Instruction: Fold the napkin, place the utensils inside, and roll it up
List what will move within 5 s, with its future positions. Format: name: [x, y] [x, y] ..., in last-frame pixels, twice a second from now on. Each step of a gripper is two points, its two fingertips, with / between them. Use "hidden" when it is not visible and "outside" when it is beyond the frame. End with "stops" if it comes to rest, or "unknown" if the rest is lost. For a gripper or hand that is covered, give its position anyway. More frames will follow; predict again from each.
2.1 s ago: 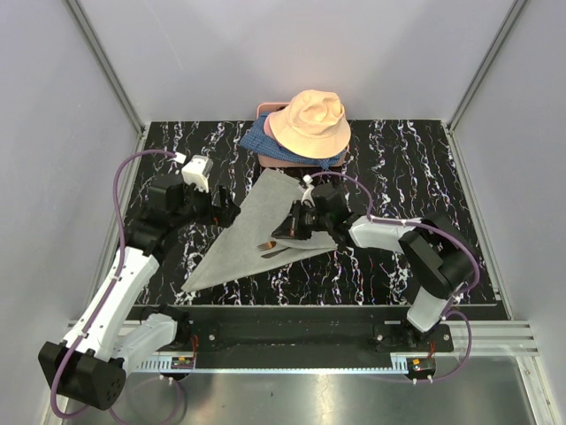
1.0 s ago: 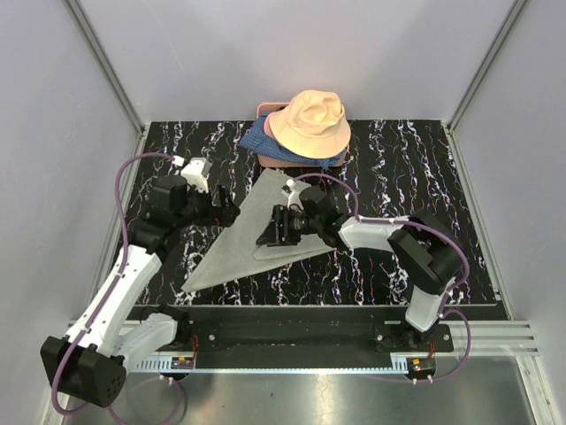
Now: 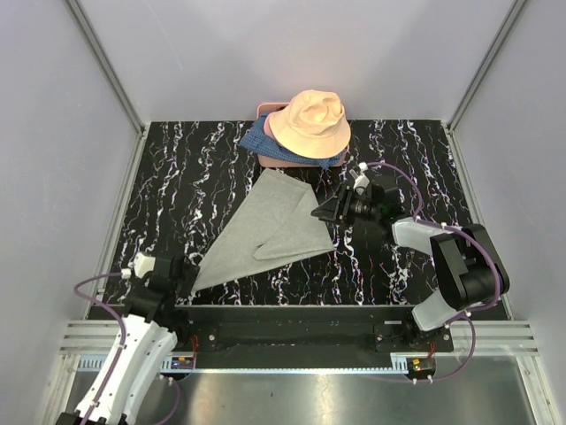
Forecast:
grey cloth napkin: [263, 235] [263, 235] [263, 235] [263, 235] [263, 235] [263, 234] [265, 233] [273, 229] [281, 223] [285, 221] [287, 220]
robot's left gripper: [191, 280]/[196, 268] [190, 288]/[193, 279] [189, 291]/[193, 279] [189, 290]/[192, 278] [192, 291]/[196, 280] [194, 290]/[195, 285] [195, 282]/[195, 282] [223, 250]/[223, 250] [277, 232]/[277, 232] [306, 230]/[306, 230] [320, 235]/[320, 235]
robot's right gripper: [312, 213]/[319, 217] [314, 212]/[319, 216] [312, 212]/[317, 217] [311, 212]/[314, 218] [312, 211]/[314, 216] [312, 211]/[315, 216] [313, 210]/[316, 214] [316, 209]/[320, 214] [321, 211]/[327, 214] [324, 211]/[331, 215] [326, 211]/[333, 215]

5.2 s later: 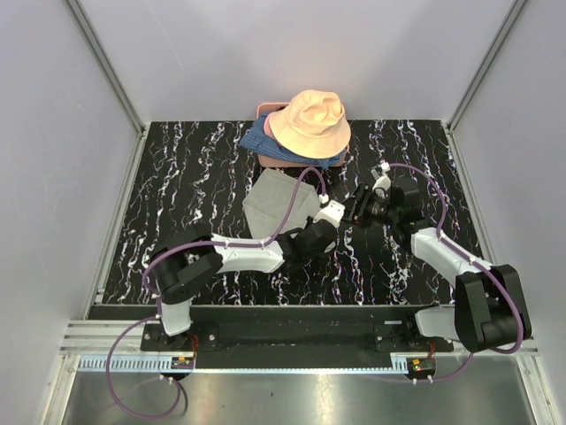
robot's left gripper: [321, 235]/[321, 235] [323, 239]/[329, 242] [319, 246]/[341, 263] [243, 238]/[265, 235] [237, 237]/[258, 231] [248, 251]/[264, 245] [258, 260]/[267, 254] [261, 263]/[266, 260] [263, 263]/[263, 263] [259, 261]/[259, 261] [257, 261]/[257, 261]
robot's right gripper: [328, 211]/[334, 215] [332, 216]/[339, 220] [329, 208]/[338, 213] [325, 225]/[335, 230] [326, 236]/[329, 238] [330, 253]/[330, 253] [331, 254]/[331, 254] [331, 254]/[331, 254] [330, 245]/[339, 248] [282, 257]/[297, 244] [258, 274]/[272, 254]

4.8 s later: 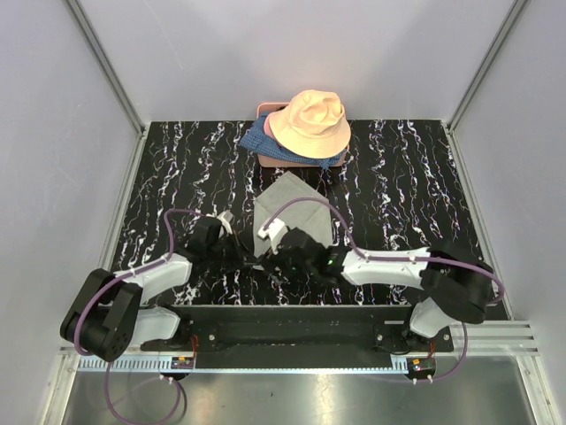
grey cloth napkin: [293, 227] [291, 227] [290, 227] [288, 230] [286, 234] stops
robot's left gripper: [258, 261]/[258, 261] [256, 261]/[256, 261] [253, 261]/[253, 261] [245, 261]/[255, 254] [227, 250]/[241, 245] [235, 256]/[252, 255] [245, 266]/[263, 270] [248, 264]/[257, 266] [248, 261]/[257, 261] [248, 264]/[258, 265] [253, 260]/[253, 260]
robot's right gripper: [266, 270]/[280, 252] [262, 277]/[275, 257] [276, 267]/[288, 253] [281, 265]/[281, 265] [279, 271]/[279, 271] stops

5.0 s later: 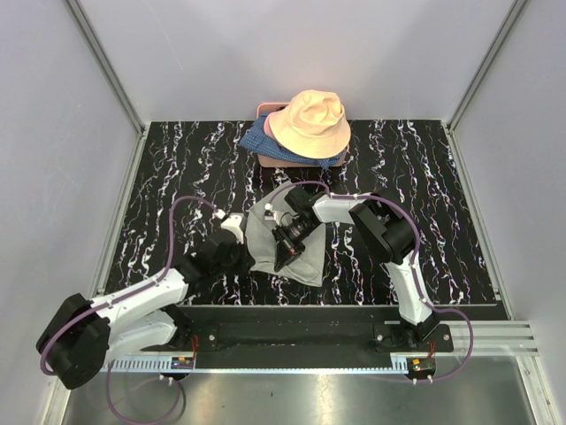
grey cloth napkin: [286, 236] [286, 236] [286, 236] [286, 236] [286, 236] [286, 236] [284, 244] [284, 249] [286, 246] stops
robot's left gripper: [253, 260]/[253, 260] [251, 257]/[251, 257] [251, 258]/[251, 258] [251, 258]/[251, 258] [251, 258]/[251, 258] [252, 258]/[252, 258] [238, 252]/[251, 252] [235, 261]/[252, 262] [237, 266]/[257, 269] [243, 283]/[261, 283] [257, 273]/[274, 272]
robot's right gripper: [277, 270]/[277, 270] [276, 270]/[277, 269] [284, 264]/[292, 257] [283, 277]/[293, 263] [278, 284]/[286, 269] [285, 274]/[287, 271] [282, 284]/[282, 284] [277, 281]/[277, 281] [278, 276]/[278, 276] stops

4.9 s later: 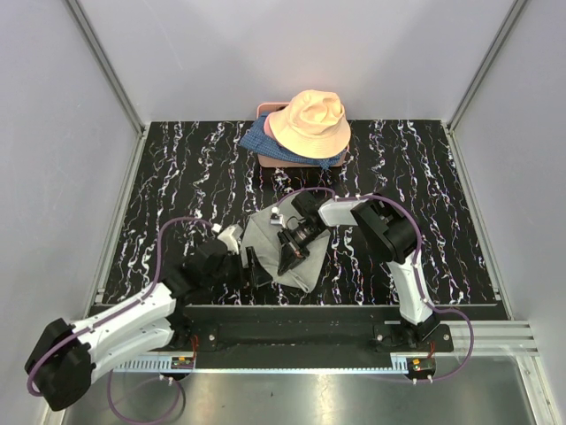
robot's left gripper: [254, 279]/[271, 277] [253, 263]/[270, 262] [250, 261]/[266, 259] stops
robot's right gripper: [280, 274]/[280, 274] [280, 274]/[280, 274] [280, 274]/[280, 274] [279, 273]/[280, 273] [277, 264]/[284, 263] [283, 268]/[290, 263] [280, 293]/[288, 287] [290, 288]/[299, 283] [292, 287]/[302, 282] [278, 262]/[288, 255] [273, 268]/[282, 260]

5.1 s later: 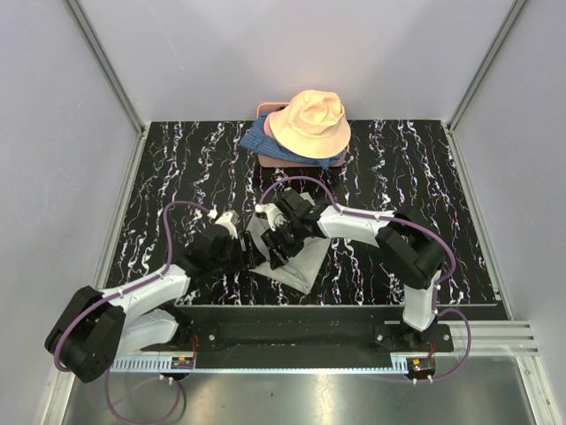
grey cloth napkin: [289, 243] [289, 245] [291, 246] [291, 247] [292, 248] [293, 252] [294, 258] [294, 261] [290, 263] [290, 261] [294, 259]
robot's left gripper: [247, 260]/[264, 258] [244, 254]/[265, 253] [231, 252]/[254, 252] [235, 251]/[253, 250] [244, 250]/[250, 250] [251, 248]/[251, 248] [253, 261]/[253, 261] [253, 262]/[253, 262] [250, 263]/[254, 263] [244, 261]/[251, 261] [249, 263]/[253, 262]
robot's right gripper: [273, 267]/[281, 260] [275, 269]/[275, 269] [277, 270]/[277, 270] [278, 271]/[278, 271] [279, 272]/[279, 272] [277, 268]/[282, 267] [272, 276]/[283, 260] [264, 285]/[276, 267] [264, 283]/[266, 280] [265, 280]/[269, 275] [267, 277]/[274, 268]

